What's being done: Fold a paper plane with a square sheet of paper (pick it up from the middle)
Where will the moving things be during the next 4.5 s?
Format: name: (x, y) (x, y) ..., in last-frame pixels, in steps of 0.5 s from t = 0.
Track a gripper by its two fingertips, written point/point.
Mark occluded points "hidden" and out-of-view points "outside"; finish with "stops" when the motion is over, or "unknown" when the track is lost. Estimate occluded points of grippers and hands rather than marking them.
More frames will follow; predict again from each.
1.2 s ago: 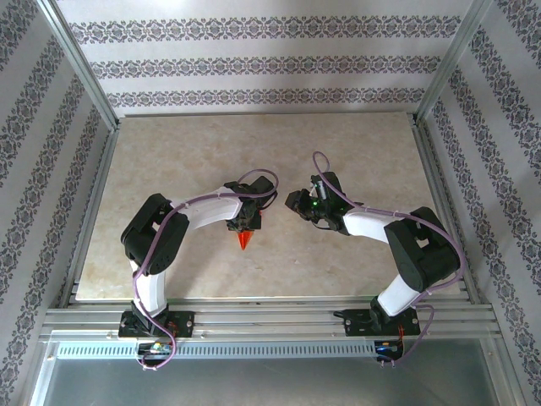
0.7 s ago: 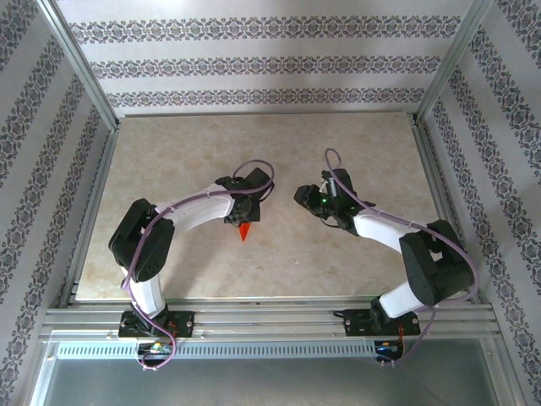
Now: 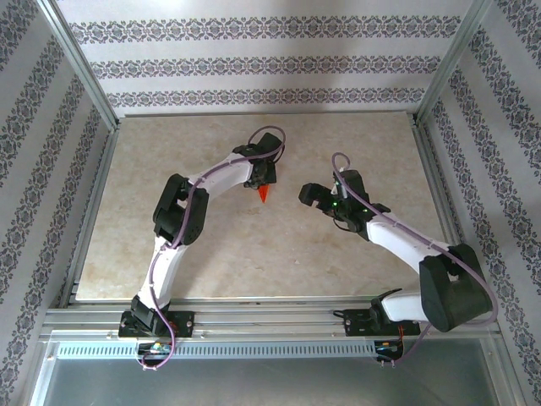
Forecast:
robot's left gripper: (260, 180)/(261, 180) (259, 180)/(263, 180) (257, 182)/(264, 182) (255, 180)/(267, 180) (237, 156)/(257, 154) (144, 199)/(176, 189) (134, 211)/(164, 202) (151, 193)/(181, 190) (154, 193)/(183, 190) (155, 189)/(184, 187)
robot's right gripper: (304, 193)/(326, 204) (308, 195)/(332, 205) (308, 195)/(332, 205) (308, 195)/(332, 205) (324, 176)/(352, 184) (369, 178)/(401, 187) (364, 202)/(394, 206) (356, 189)/(385, 190) (349, 188)/(377, 188) (350, 184)/(378, 184)

